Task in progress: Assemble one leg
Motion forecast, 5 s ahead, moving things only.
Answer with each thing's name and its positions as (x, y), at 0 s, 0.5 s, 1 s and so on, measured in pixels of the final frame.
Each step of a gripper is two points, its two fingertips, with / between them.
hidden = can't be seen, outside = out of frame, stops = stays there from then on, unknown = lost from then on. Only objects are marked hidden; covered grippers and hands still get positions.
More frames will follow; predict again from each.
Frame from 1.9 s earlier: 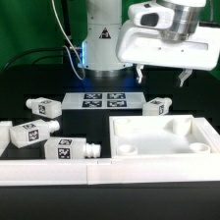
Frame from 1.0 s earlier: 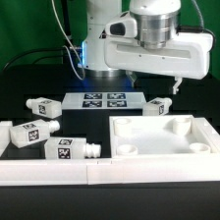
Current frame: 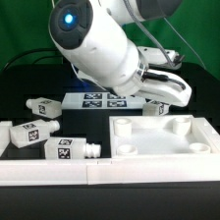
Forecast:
white table leg with tags: (157, 107) (157, 107) (157, 107) (159, 97) (160, 82) (163, 80) (169, 68) (180, 79) (196, 87) (206, 93) (207, 100)
gripper: (138, 96)/(165, 102) (142, 100)/(169, 106) (140, 106)/(166, 113) (147, 108)/(158, 111) (148, 79)/(162, 79) (152, 77)/(166, 77) (158, 60)/(176, 58) (168, 67)/(187, 65) (192, 74)/(213, 70) (184, 79)/(205, 77) (194, 81)/(215, 79)

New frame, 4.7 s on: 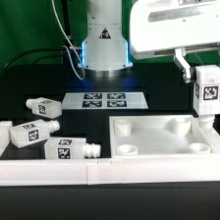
white table leg with tags: (207, 96) (206, 103) (205, 111) (203, 119) (201, 124) (201, 126) (201, 128) (201, 128) (201, 128) (201, 128) (199, 127)
gripper: (195, 80)/(216, 78) (197, 84)/(216, 82) (195, 97)/(214, 95) (193, 104)/(212, 103) (192, 112)/(210, 111) (189, 115)/(212, 113) (183, 112)/outside (184, 111)/outside (181, 115)/outside (177, 113)/outside (188, 114)/(210, 114)

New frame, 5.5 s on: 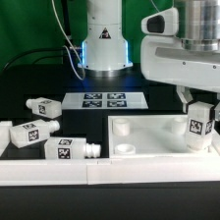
white table leg with tags: (199, 128) (201, 129) (203, 130) stops
gripper: (194, 113)/(211, 117) (201, 114)/(209, 120) (187, 115)/outside (183, 117)/outside (189, 120)/outside (195, 119)/(213, 122) (202, 119)/(211, 124) (189, 117)/outside (182, 119)/outside (189, 122)/(218, 122) (191, 119)/(206, 123)

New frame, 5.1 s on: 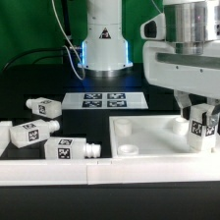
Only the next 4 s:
gripper: (192, 118)/(206, 123) (193, 119)/(200, 125) (182, 119)/(216, 128) (182, 122)/outside (192, 122)/(213, 124) (203, 120)/(216, 126) (213, 124)/(213, 131) (213, 124)/(214, 131) (210, 86)/outside

